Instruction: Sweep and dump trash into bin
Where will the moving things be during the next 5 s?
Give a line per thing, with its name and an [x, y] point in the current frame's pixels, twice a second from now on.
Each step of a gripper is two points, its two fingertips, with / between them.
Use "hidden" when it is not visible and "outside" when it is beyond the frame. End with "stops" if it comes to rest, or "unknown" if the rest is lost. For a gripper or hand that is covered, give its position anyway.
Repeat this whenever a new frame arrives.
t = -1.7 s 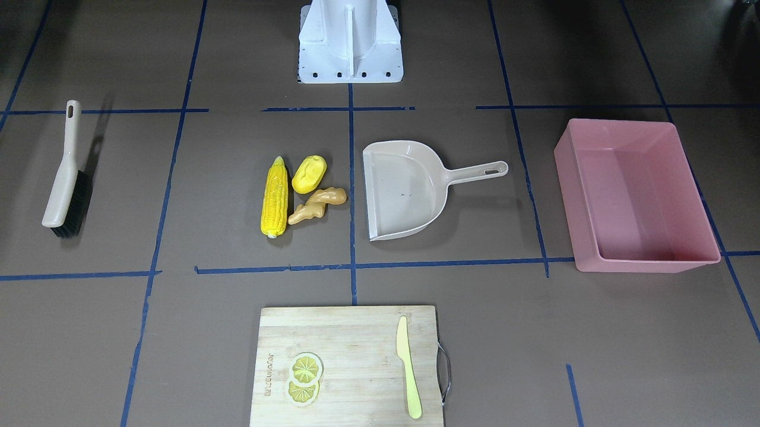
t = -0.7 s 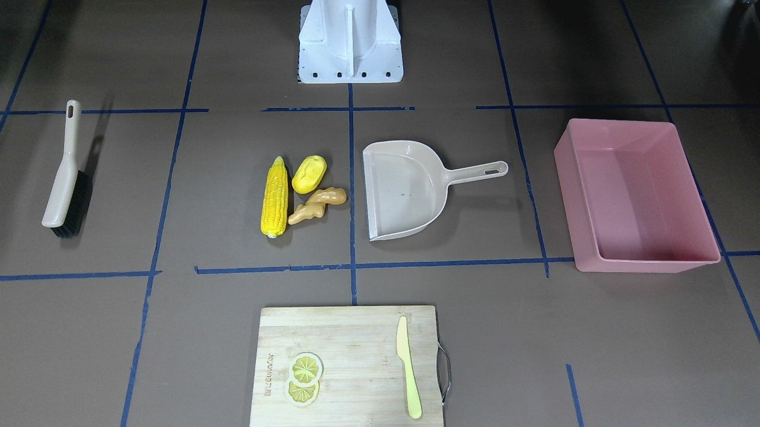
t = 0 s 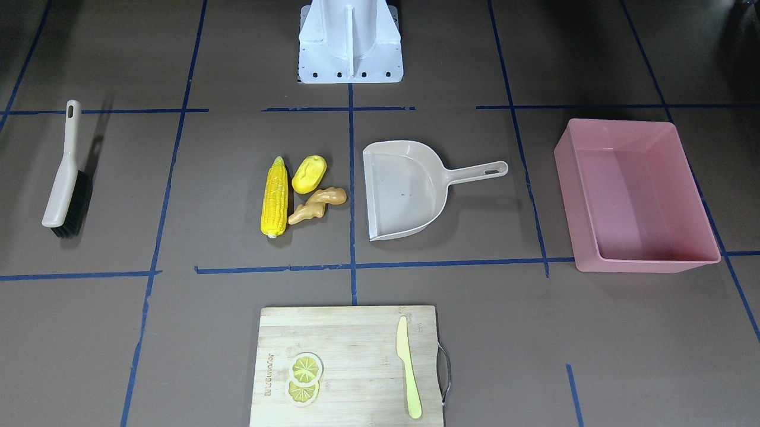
white brush with black bristles: [66, 183] [66, 183] [66, 183] [66, 183] [66, 183] [66, 183] [66, 182] [66, 181] [66, 180] [88, 180] [110, 180]
robot's left gripper: outside outside/[755, 162] outside/[709, 155] [709, 167]/[659, 146] [678, 166]/[631, 142] [668, 166]/[622, 141] [665, 167]/[619, 142] [662, 169]/[616, 144] [638, 169]/[595, 142] [604, 171]/[565, 136] [561, 174]/[542, 133]
robot's right gripper: outside outside outside outside [57, 139]/[15, 139] [84, 143]/[44, 143] [93, 144]/[54, 143] [95, 145]/[73, 144] [90, 143]/[79, 142] [100, 137]/[89, 137] [135, 137]/[123, 136]

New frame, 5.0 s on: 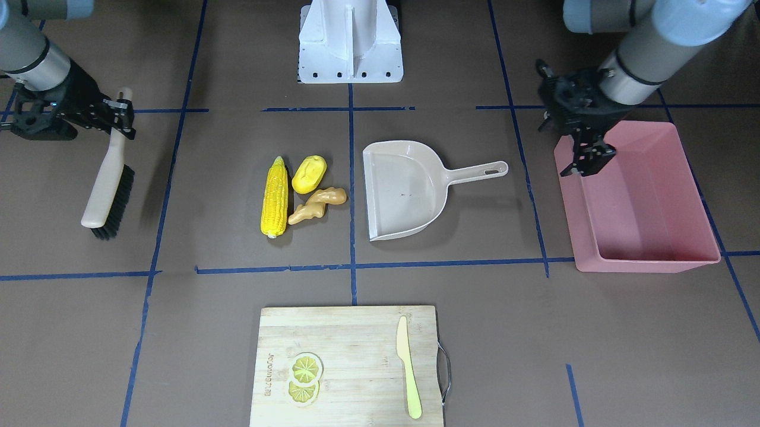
white brush with black bristles: [110, 180] [128, 178] [145, 176] [162, 174] [166, 173] [177, 168] [190, 161] [203, 156] [218, 161] [234, 167] [257, 168]
robot's left gripper: [561, 174]/[541, 133] [510, 187]/[500, 148] [490, 194]/[482, 155] [475, 188]/[470, 151] [474, 196]/[469, 160] [470, 187]/[468, 168] [471, 184]/[469, 171] [469, 185]/[467, 172] [460, 183]/[458, 170] stops
robot's right gripper: [135, 137]/[123, 136] [174, 131]/[162, 131] [182, 130]/[169, 129] [184, 129]/[171, 128] [187, 128]/[175, 127] [189, 128]/[177, 127] [200, 123]/[188, 123] [219, 113]/[207, 112] [222, 116]/[210, 115] [239, 130]/[227, 129] [261, 133]/[250, 133]

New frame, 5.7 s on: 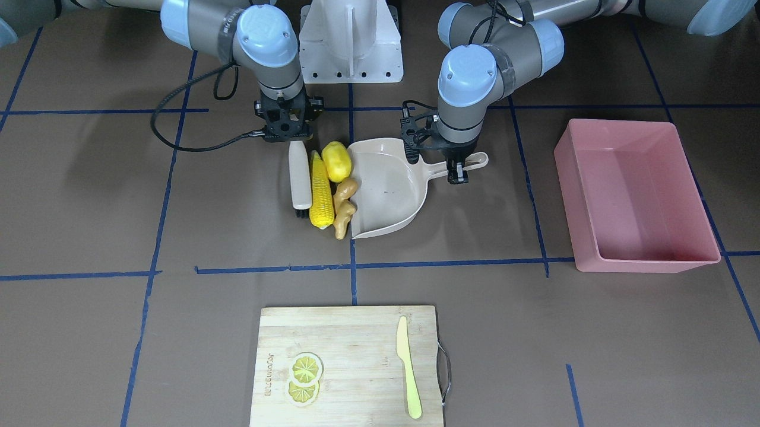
white brush with black bristles: [299, 163] [324, 164] [349, 166] [348, 170] [312, 181] [260, 197] [206, 213] [146, 215] [86, 205] [67, 195] [58, 189]
white dustpan: [393, 184] [393, 186] [393, 189] [393, 191] [402, 192] [425, 188] [461, 182] [568, 163] [679, 147] [712, 145] [723, 146]
yellow corn cob: [321, 192] [345, 191] [370, 190] [380, 193] [387, 195] [413, 189] [453, 182] [561, 165] [671, 150] [704, 152] [681, 175]
yellow potato: [336, 161] [360, 165] [384, 168] [396, 172] [406, 171] [429, 163] [463, 152] [558, 131] [656, 116] [689, 119] [694, 126]
tan ginger root: [344, 206] [370, 204] [396, 202] [410, 202] [423, 202] [454, 196] [497, 186] [604, 161] [712, 136] [745, 132] [739, 144]
robot's left gripper: [452, 180]/[450, 167] [454, 183]/[451, 170] [454, 186]/[452, 173] [451, 186]/[449, 174] [449, 188]/[446, 176] [453, 182]/[449, 169] [526, 163]/[518, 149] [641, 130]/[629, 117] [721, 106]/[706, 94] [752, 99]/[736, 89] outside
robot's right gripper: [303, 126]/[291, 127] [328, 131]/[317, 132] [359, 133]/[348, 134] [359, 135]/[348, 137] [333, 139]/[322, 140] [298, 142]/[285, 143] [239, 159]/[226, 158] [168, 164]/[153, 164] [115, 150]/[101, 150] [93, 141]/[79, 141] [84, 138]/[69, 138]

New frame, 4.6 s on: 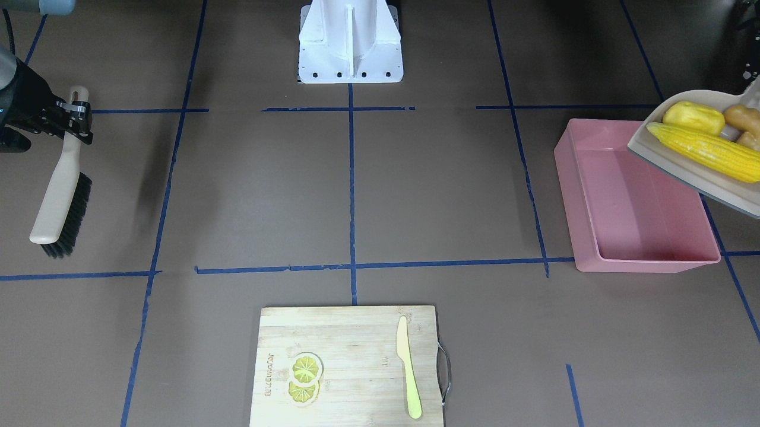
white brush with black bristles: [64, 193] [57, 187] [49, 182] [45, 180] [41, 180] [45, 182] [51, 183] [58, 185] [69, 183] [76, 181] [76, 181]
white dustpan: [717, 145] [725, 146] [732, 147] [733, 147] [732, 147] [728, 150] [724, 153] [720, 155] [709, 155] [666, 151] [572, 142]
yellow corn cob: [709, 153] [675, 179] [641, 205] [615, 207] [592, 202] stops
yellow potato: [693, 120] [694, 128] [695, 136] [667, 145] [631, 154] [624, 155] stops
tan ginger root: [750, 132] [737, 146] [723, 160] [685, 193] [641, 232] [633, 238] stops
robot's left gripper: [759, 98]/[742, 90] outside outside outside outside outside outside outside outside outside/[757, 87] [656, 121]/[645, 108]
robot's right gripper: [91, 140]/[77, 140] [81, 137]/[67, 137] [73, 131]/[59, 131] [68, 130]/[54, 130] [63, 132]/[50, 131] [68, 148]/[56, 148] [76, 147]/[65, 146] [79, 144]/[67, 144] [88, 142]/[54, 142] [76, 147]/[34, 146] [41, 160]/outside

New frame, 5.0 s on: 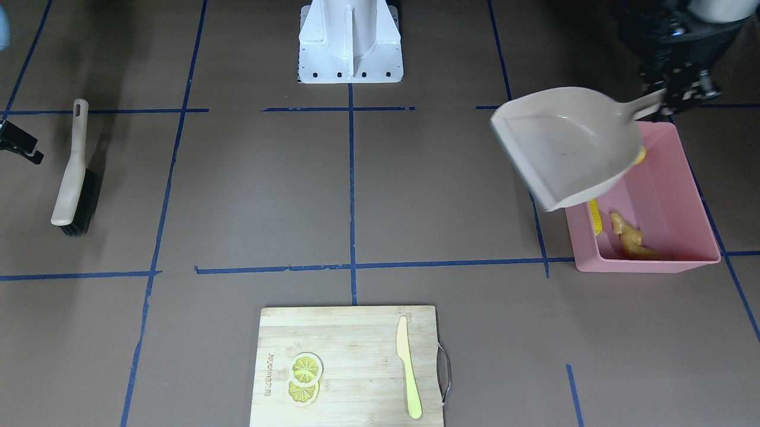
white dustpan: [571, 142] [500, 162] [433, 180] [427, 184] [421, 187] [414, 191] stops
robot's left gripper: [654, 121]/[643, 108] [540, 164]/[536, 150] [495, 184]/[493, 171] [480, 190]/[478, 177] [475, 190]/[473, 176] [468, 190]/[465, 165] [477, 194]/[470, 156] [557, 190]/[532, 153] [702, 203]/[649, 173] outside outside
robot's right gripper: [41, 160]/outside [25, 165]/outside [24, 171]/outside [24, 172]/outside [24, 171]/outside [23, 171]/outside [24, 171]/outside [24, 171]/outside [9, 172]/outside outside outside

